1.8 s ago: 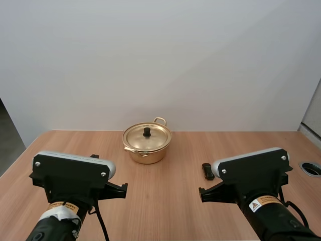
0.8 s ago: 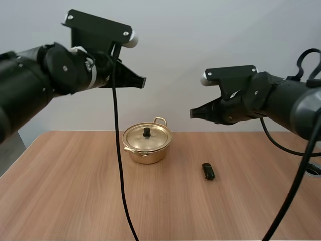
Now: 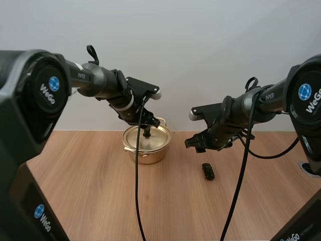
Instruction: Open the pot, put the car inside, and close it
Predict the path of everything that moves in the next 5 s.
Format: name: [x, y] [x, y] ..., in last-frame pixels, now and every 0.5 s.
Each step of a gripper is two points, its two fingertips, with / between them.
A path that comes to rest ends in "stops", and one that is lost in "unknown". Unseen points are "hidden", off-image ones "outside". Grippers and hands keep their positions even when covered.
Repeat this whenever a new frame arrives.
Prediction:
gold lid with black knob: [147, 137] [148, 135] [148, 134] [148, 134] [148, 134] [149, 133] [150, 117] [150, 85] [149, 56] [147, 33] [139, 1]
black toy car: [208, 171] [208, 171] [208, 171] [208, 171] [208, 171] [208, 171] [208, 171] [208, 171] [208, 171] [205, 160] [179, 124]
robot's left gripper: [137, 121]/[151, 128] [143, 135]/[156, 141] [143, 130]/[156, 135] [145, 126]/[157, 131] [146, 124]/[156, 128] [148, 126]/[155, 129] [150, 110]/[157, 112] [149, 68]/[157, 71] [147, 45]/[156, 49] [144, 16]/[154, 20] outside
robot's right gripper: [198, 149]/[216, 146] [197, 152]/[216, 149] [197, 152]/[216, 149] [197, 152]/[216, 149] [197, 152]/[216, 149] [197, 156]/[215, 153] [197, 166]/[215, 163] [202, 168]/[220, 166] [204, 173]/[217, 172] [205, 163]/[216, 162] [170, 121]/[179, 119]

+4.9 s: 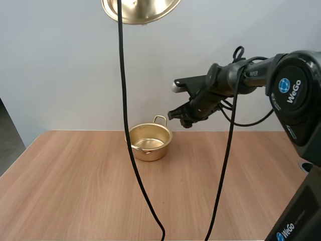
gold lid with black knob: [141, 2] [127, 1] [130, 5] [140, 32] [145, 91] [153, 120] [149, 124] [149, 132] stops
black toy car: [186, 120] [150, 140] [149, 145] [149, 146] [149, 146] [149, 146] [149, 146] hidden hidden hidden hidden
robot's left gripper: outside outside outside [136, 20]/[147, 22] [142, 85]/[150, 87] [153, 111]/[160, 113] [148, 114]/[155, 116] [146, 120]/[156, 123] [140, 100]/[140, 100] [131, 83]/[131, 83] [106, 91]/[106, 91]
robot's right gripper: [181, 123]/[190, 122] [148, 143]/[157, 140] [148, 139]/[156, 136] [202, 119]/[202, 119] [221, 106]/[221, 106] [221, 105]/[221, 105] [222, 104]/[222, 104] [222, 105]/[222, 105] [217, 103]/[217, 103] [212, 99]/[212, 99] [213, 127]/[213, 127]

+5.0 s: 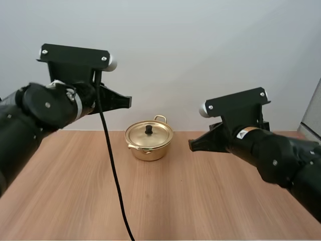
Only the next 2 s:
robot's left gripper: [106, 91]/[106, 91] [80, 119]/[81, 119] [81, 135]/[81, 135] [96, 168]/[96, 168] [105, 170]/[105, 170]
robot's right gripper: [213, 127]/[213, 127] [221, 145]/[221, 145] [224, 163]/[224, 163] [222, 179]/[222, 179] [222, 179]/[222, 179]

